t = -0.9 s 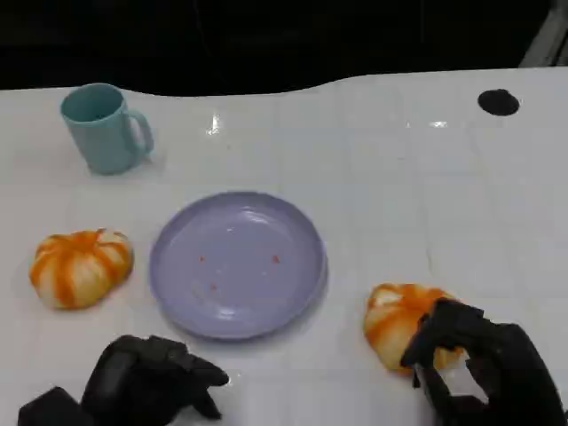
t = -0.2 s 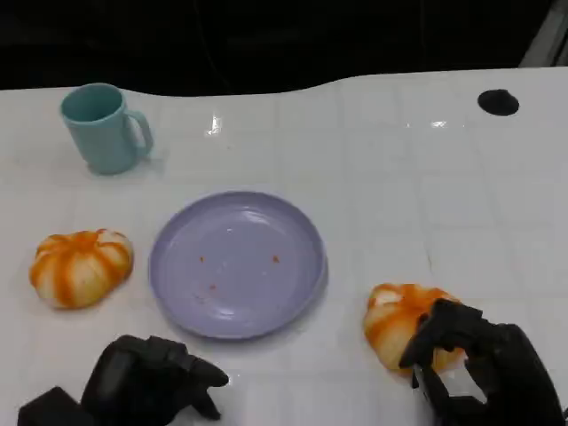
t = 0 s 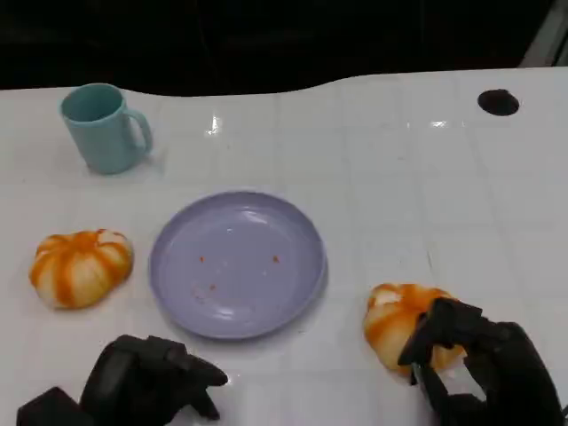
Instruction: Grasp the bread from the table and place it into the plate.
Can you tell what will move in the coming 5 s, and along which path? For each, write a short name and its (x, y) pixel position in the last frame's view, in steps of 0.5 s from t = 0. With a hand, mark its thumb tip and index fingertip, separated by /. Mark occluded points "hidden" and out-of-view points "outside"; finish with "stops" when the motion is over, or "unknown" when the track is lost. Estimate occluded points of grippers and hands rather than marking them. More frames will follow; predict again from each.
orange striped bread roll: (415, 328) (415, 328) (415, 328) (415, 328) (415, 326) (413, 311) (392, 293) (344, 268) (295, 243) (259, 245) (232, 266)
right robot hand: (416, 364)/(399, 363) (416, 366)/(379, 305) (414, 370)/(367, 274) (410, 376)/(366, 284) (404, 370)/(366, 288) (394, 346)/(370, 288) (370, 323)/(353, 279) (326, 301)/(306, 256) (281, 280)/(259, 234) (264, 276)/(235, 221) (265, 283)/(227, 215)

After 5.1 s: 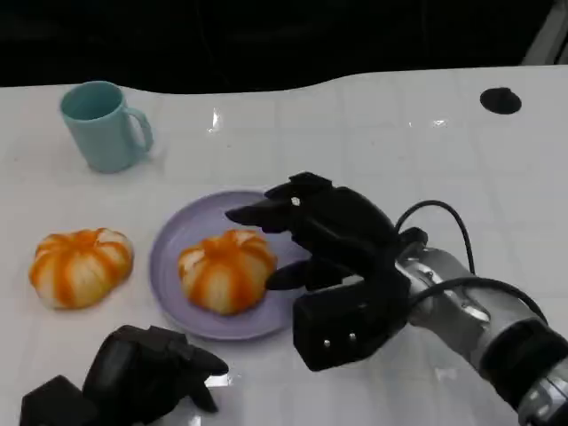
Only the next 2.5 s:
right robot hand: (265, 284)/(225, 214) (289, 293)/(254, 221) (336, 304)/(312, 267) (399, 329)/(383, 334) (424, 363)/(409, 369) (428, 367)/(412, 370)

